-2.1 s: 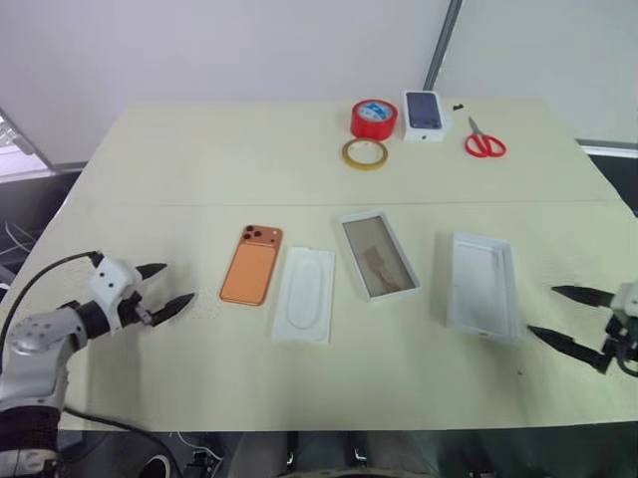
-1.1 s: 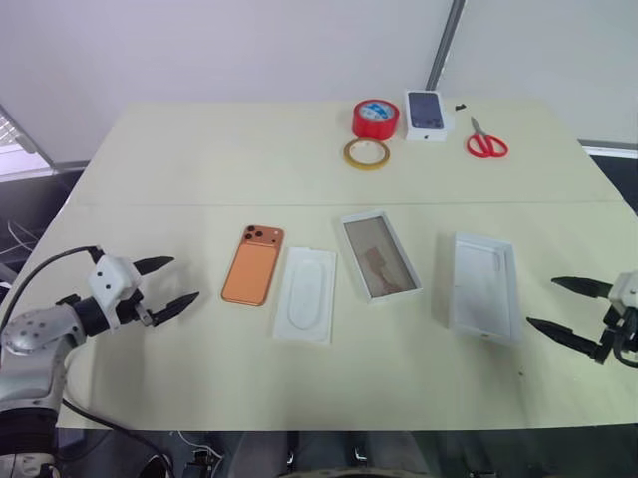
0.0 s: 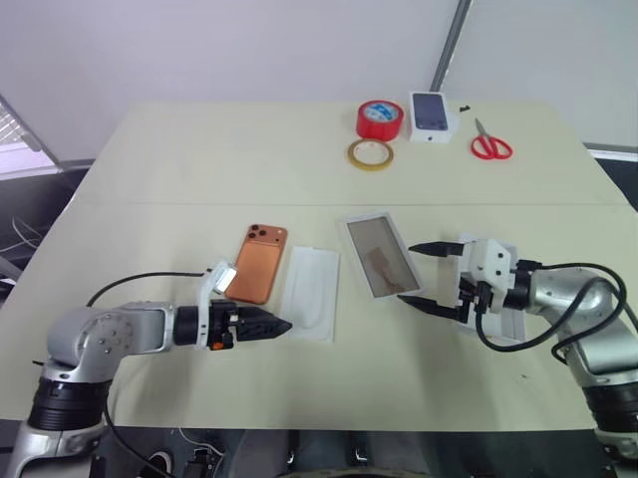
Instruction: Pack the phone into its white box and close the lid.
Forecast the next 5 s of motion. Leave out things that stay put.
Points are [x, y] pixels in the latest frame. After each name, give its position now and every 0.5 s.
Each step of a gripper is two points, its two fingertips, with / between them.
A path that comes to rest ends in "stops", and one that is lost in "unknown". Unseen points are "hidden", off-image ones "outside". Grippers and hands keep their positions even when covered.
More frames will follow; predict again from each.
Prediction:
white insert tray: [310, 294] [310, 292] [309, 281] [308, 255] [311, 236] [325, 232] [339, 243] [341, 258] [343, 268] stops
white box base with brown interior: [383, 256] [383, 256] [382, 256] [381, 255] [362, 264] [347, 269] stops
left gripper: [283, 321]/[293, 326] [289, 318]/[283, 321] [287, 309]/[284, 311] [289, 285]/[286, 288] [295, 268]/[292, 271] [309, 264]/[306, 267] [306, 263]/[308, 269] [275, 249]/[289, 261] [241, 231]/[263, 253] [235, 240]/[255, 265] [234, 239]/[253, 260]
right gripper: [408, 248]/[397, 295] [407, 251]/[396, 297] [402, 258]/[393, 303] [384, 285]/[386, 312] [356, 300]/[355, 311] [370, 286]/[366, 313] [391, 262]/[386, 293] [364, 243]/[363, 257] [340, 244]/[340, 247] [343, 263]/[343, 266] [326, 259]/[326, 262]

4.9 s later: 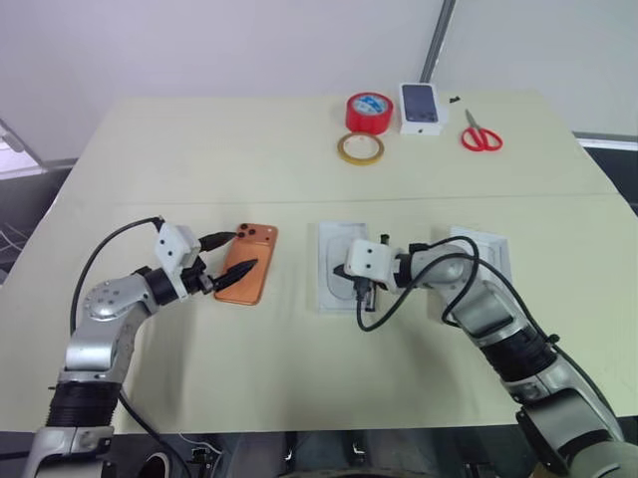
orange phone: [246, 264] [240, 265] [240, 265] [244, 267] [245, 262] [244, 263] [245, 258] [244, 254] [255, 256] [259, 255] [275, 229]
white insert tray: [345, 268] [341, 268] [341, 268] [341, 268] [341, 268] [341, 268] [341, 268] [345, 268] [346, 268] [345, 269] [336, 283]
white box base with brown interior: [347, 269] [341, 270] [341, 270] [341, 270] [341, 270] [341, 270] [341, 270] [345, 269] [346, 269] [345, 271] [336, 285]
left gripper: [238, 234]/[258, 259] [217, 258]/[232, 262] [229, 261]/[221, 265] [241, 264]/[229, 268] [267, 264]/[249, 268] [257, 267]/[248, 270] [257, 266]/[250, 269] [257, 260]/[251, 264] [268, 263]/[262, 267] [272, 262]/[266, 266] [289, 237]/[283, 242]
right gripper: [333, 269]/[333, 272] [297, 218]/[298, 221] [273, 253]/[273, 257] [265, 256]/[265, 260] [266, 256]/[266, 260] [265, 256]/[265, 260] [265, 254]/[265, 259] [310, 264]/[309, 293] [335, 291]/[336, 317] [342, 304]/[342, 319] [337, 327]/[337, 332]

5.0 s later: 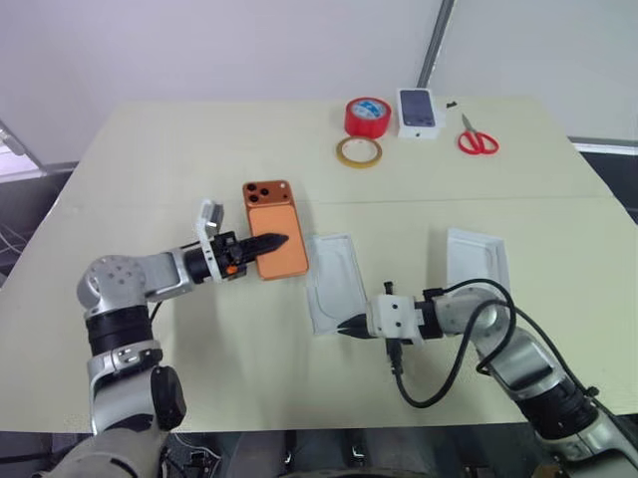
orange phone: [275, 229] [299, 246] [287, 236] [271, 239] [273, 240] [295, 253] [324, 271] [329, 275] [329, 276] [333, 280] [337, 283]
white insert tray: [336, 283] [336, 267] [336, 267] [335, 272] [335, 284] stops
left gripper: [289, 237]/[283, 242] [312, 254]/[306, 258] [300, 243]/[294, 248] [285, 245]/[279, 250] [287, 247]/[281, 251] [308, 261]/[302, 264] [338, 276]/[331, 280] [346, 275]/[334, 279] [342, 279]/[323, 283] [329, 283]/[318, 286] [317, 286]/[312, 290]
right gripper: [337, 327]/[337, 332] [339, 295]/[339, 344] [342, 260]/[337, 291] [321, 296]/[321, 300] [319, 307]/[320, 311] [357, 275]/[354, 293] [403, 252]/[394, 293] [398, 243]/[386, 287] [383, 244]/[372, 286] [379, 256]/[372, 283] [374, 267]/[372, 279]

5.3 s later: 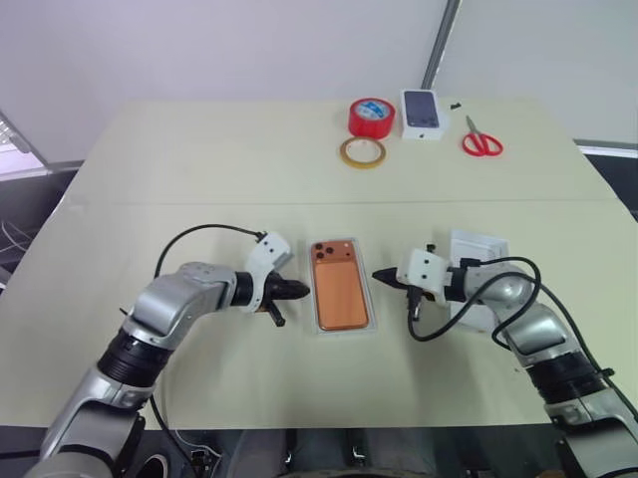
orange phone: [339, 285] [379, 285] [413, 293] [425, 299] [427, 300] [422, 298] [419, 297] [419, 297] [419, 297] [415, 295] [414, 295]
white insert tray: [340, 284] [381, 286] [414, 293] [426, 299] [428, 300] [423, 298] [420, 297] stops
white box base with brown interior: [340, 286] [381, 287] [414, 295] [426, 301] [428, 302] [423, 300] [420, 298] stops
white box lid with orange phone picture: [482, 285] [492, 291] [504, 293] [512, 294] [523, 296] [519, 293] [513, 290] [517, 290] [517, 286] [487, 262] [422, 225]
left gripper: [310, 289]/[309, 292] [350, 286]/[349, 289] [382, 294]/[381, 297] [392, 298]/[391, 301] [371, 269]/[370, 272] [314, 242]/[328, 280] [297, 248]/[302, 297] [301, 260]/[308, 311] [307, 270]/[314, 323] [308, 262]/[316, 314] [308, 253]/[318, 302]
right gripper: [372, 274]/[372, 277] [406, 277]/[406, 280] [439, 287]/[439, 291] [454, 296]/[454, 299] [476, 303]/[476, 306] [502, 253]/[466, 281] [494, 284]/[460, 316] [491, 289]/[473, 305] [489, 293]/[486, 297] [465, 268]/[462, 271] [411, 235]/[407, 233]

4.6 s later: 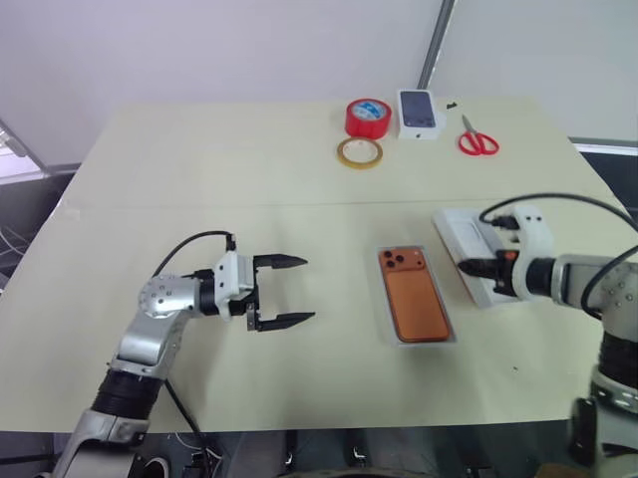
white box lid with orange phone picture: [481, 257] [408, 217] [373, 275] [372, 284] [378, 288] [399, 290] [407, 285] [411, 285] [422, 285] [427, 290] [427, 295]
left gripper: [308, 261]/[316, 313] [308, 251]/[318, 299] [309, 240]/[325, 283] [340, 275]/[346, 293] [369, 293]/[369, 296] [396, 286]/[396, 289] [404, 273]/[404, 276] [370, 250]/[369, 253] [383, 264]/[383, 267] [389, 274]/[389, 277] [390, 281]/[390, 284]
right gripper: [460, 263]/[457, 266] [399, 228]/[395, 225] [368, 285]/[364, 282] [367, 287]/[362, 284] [383, 284]/[378, 280] [455, 277]/[451, 274] [474, 262]/[471, 260] [445, 256]/[443, 259] [449, 260]/[447, 263] [452, 267]/[450, 270] [454, 279]/[452, 282]

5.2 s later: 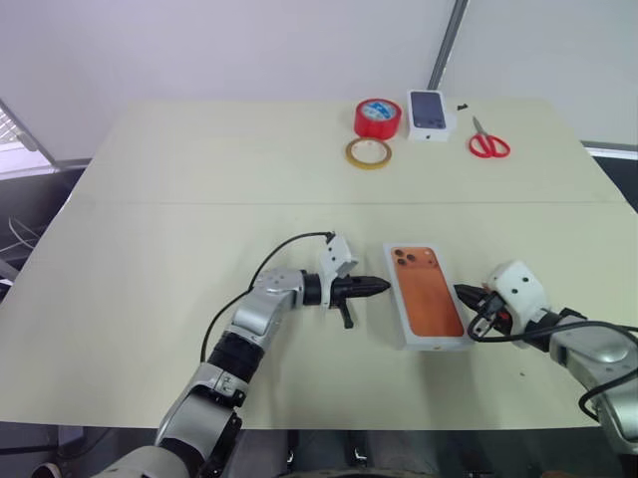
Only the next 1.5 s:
left gripper: [391, 284]/[391, 287] [394, 272]/[394, 275] [426, 267]/[426, 270] [418, 278]/[418, 281]
right gripper: [455, 285]/[454, 288] [452, 295]/[451, 298] [421, 314]/[420, 317] [412, 320]/[411, 323]

